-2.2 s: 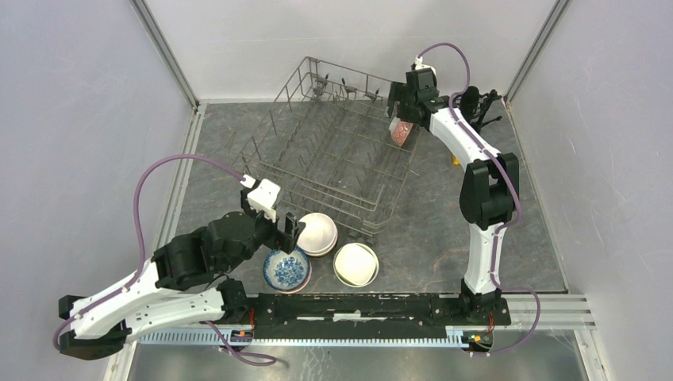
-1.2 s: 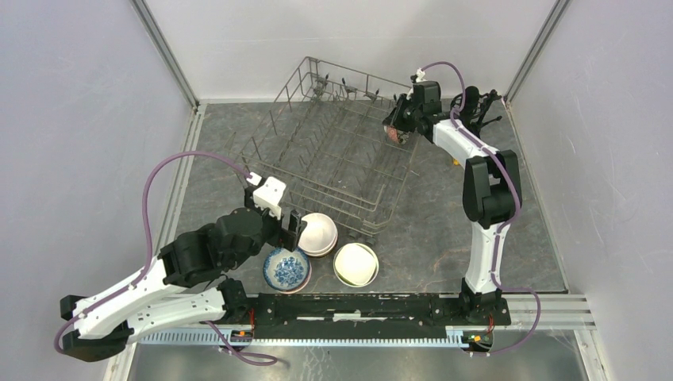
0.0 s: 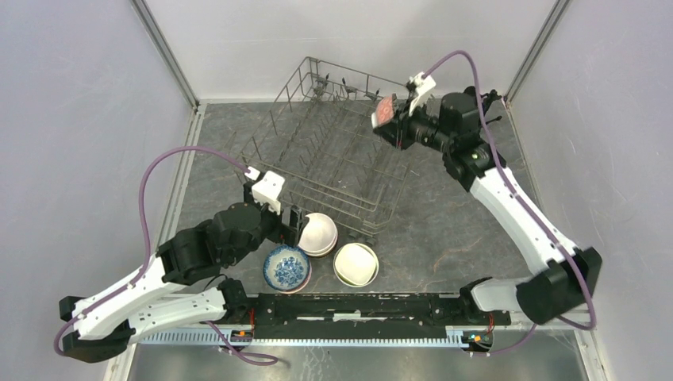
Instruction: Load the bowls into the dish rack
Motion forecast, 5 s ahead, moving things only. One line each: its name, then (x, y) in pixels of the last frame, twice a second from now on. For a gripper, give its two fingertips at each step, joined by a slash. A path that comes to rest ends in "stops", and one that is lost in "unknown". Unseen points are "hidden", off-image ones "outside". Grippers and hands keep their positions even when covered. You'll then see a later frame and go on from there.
pink bowl with leaf-patterned inside: (384, 113) (374, 175) (351, 217) (340, 241) (340, 247) (336, 245) (322, 242) (312, 239) stops
robot's left gripper: (279, 202)/(307, 218) (283, 185)/(313, 201) (299, 195)/(328, 213) (300, 220)/(326, 237) (311, 233)/(325, 243) (326, 236)/(326, 236) (311, 234)/(312, 235) (297, 227)/(298, 228) stops
robot's right gripper: (377, 128)/(379, 126) (374, 192)/(375, 190) (347, 246)/(346, 243) (347, 257)/(345, 254) (347, 260)/(345, 258) (347, 259)/(344, 255) (349, 249)/(347, 223) (327, 216)/(336, 194) (320, 223)/(327, 208) (318, 220)/(321, 213) (315, 213)/(316, 211)

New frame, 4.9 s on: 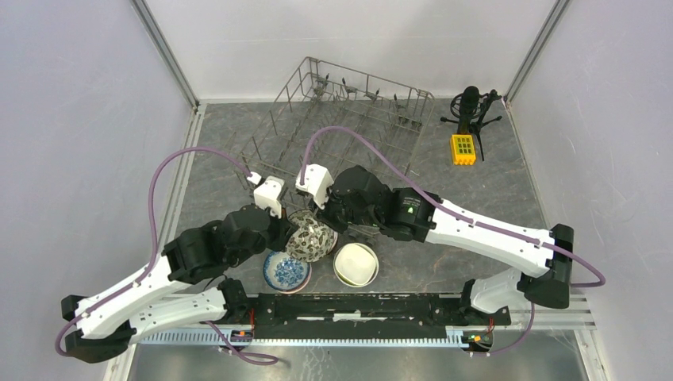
pink bowl with leaf-patterned inside: (310, 236) (312, 235) (316, 231) (321, 206) (338, 152) (367, 108) (387, 92) (391, 93) (392, 90) (390, 95) (387, 100)
robot's left gripper: (295, 226)/(295, 226) (293, 225)/(295, 226) (292, 216)/(304, 220) (261, 201)/(291, 208) (246, 196)/(277, 201) (251, 198)/(283, 205) (255, 199)/(287, 206) (252, 197)/(285, 202) stops
robot's right gripper: (316, 215)/(317, 212) (317, 212)/(318, 210) (322, 205)/(322, 204) (329, 189)/(329, 189) (365, 124)/(366, 124) (388, 90)/(389, 90) (401, 82)/(401, 81) (398, 80)/(398, 79) (395, 78)/(396, 77) (392, 80)/(392, 80) (389, 86)/(389, 86)

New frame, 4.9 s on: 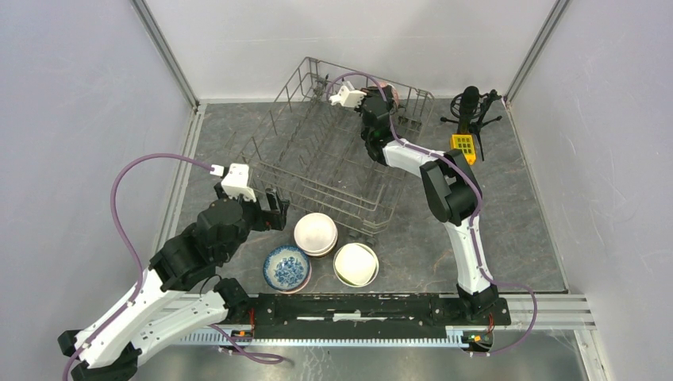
pink bowl with leaf-patterned inside: (387, 100) (385, 104) (381, 108) stops
robot's left gripper: (255, 197)/(287, 200) (255, 197)/(287, 200) (256, 197)/(287, 201) (257, 197)/(288, 202) (256, 198)/(287, 202) (259, 199)/(290, 205) (265, 201)/(294, 208) (304, 224)/(329, 236) (322, 249)/(345, 260) (329, 259)/(346, 265) (331, 262)/(343, 267)
robot's right gripper: (389, 85)/(390, 85) (384, 91)/(386, 87) (379, 101)/(385, 92) (375, 91)/(390, 77) (387, 95)/(412, 85) (402, 124)/(430, 115) (389, 172)/(407, 156) (401, 207)/(418, 193) (405, 221)/(420, 208) stops

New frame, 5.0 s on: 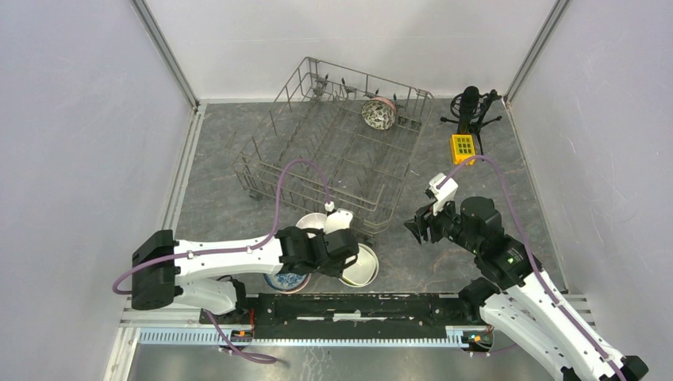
green bowl with white inside: (355, 263) (357, 267) (357, 260) (354, 252) (349, 245) (341, 237) (331, 235) stops
robot's left gripper: (331, 262)/(342, 266) (337, 261)/(338, 261) (337, 257)/(337, 257) (335, 245)/(335, 245) (327, 232)/(327, 232) (322, 227)/(322, 227) (313, 225)/(313, 225) stops
robot's right gripper: (404, 222)/(419, 210) (404, 223)/(418, 210) (400, 226)/(414, 213) (386, 236)/(399, 216) (378, 236)/(385, 218) (361, 244)/(369, 228) (349, 236)/(356, 220) (341, 240)/(347, 225) stops

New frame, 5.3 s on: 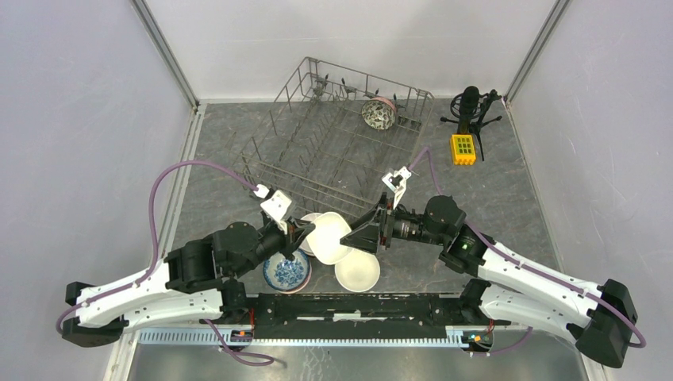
green bowl with white inside: (330, 238) (330, 237) (330, 238) (330, 237) (329, 235) (329, 234) (331, 234) (331, 226) (336, 194) (354, 146) (367, 117)
robot's left gripper: (314, 224)/(314, 224) (311, 222)/(313, 224) (307, 219)/(315, 225) (314, 223)/(315, 224) (313, 222)/(313, 222) (315, 221)/(315, 221) (315, 220)/(317, 222) (301, 209)/(324, 226) (272, 196)/(300, 213) (270, 198)/(299, 216) (285, 205)/(312, 228)
robot's right gripper: (341, 240)/(345, 230) (341, 238)/(345, 229) (341, 237)/(345, 228) (341, 236)/(345, 227) (340, 235)/(344, 226) (338, 243)/(342, 229) (339, 241)/(342, 231) (340, 237)/(345, 226) (339, 201)/(348, 189) (359, 148)/(374, 139) (369, 123)/(385, 113)

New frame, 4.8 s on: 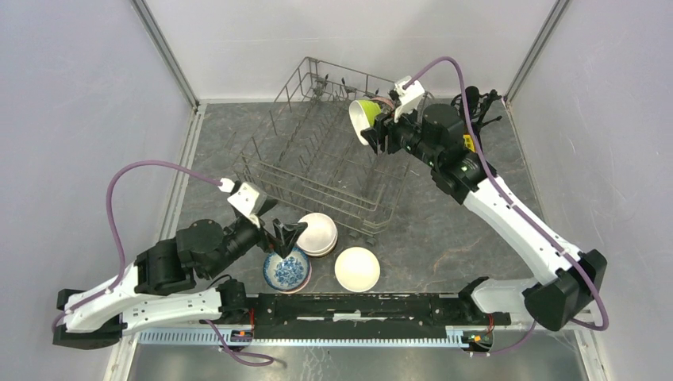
green bowl with white inside: (366, 120) (369, 111) (371, 104) (367, 113) (366, 119) (366, 122) (367, 125) (367, 125) (368, 134) stops
robot's left gripper: (279, 201)/(307, 222) (289, 209)/(315, 232) stops
robot's right gripper: (365, 130)/(380, 120) (375, 118)/(389, 107) (372, 117)/(383, 103) (373, 125)/(380, 110) (373, 130)/(380, 115) (373, 138)/(379, 123) (373, 136)/(379, 121) (372, 135)/(378, 121) (368, 136)/(377, 116) (363, 133)/(377, 109) (372, 114)/(394, 96)

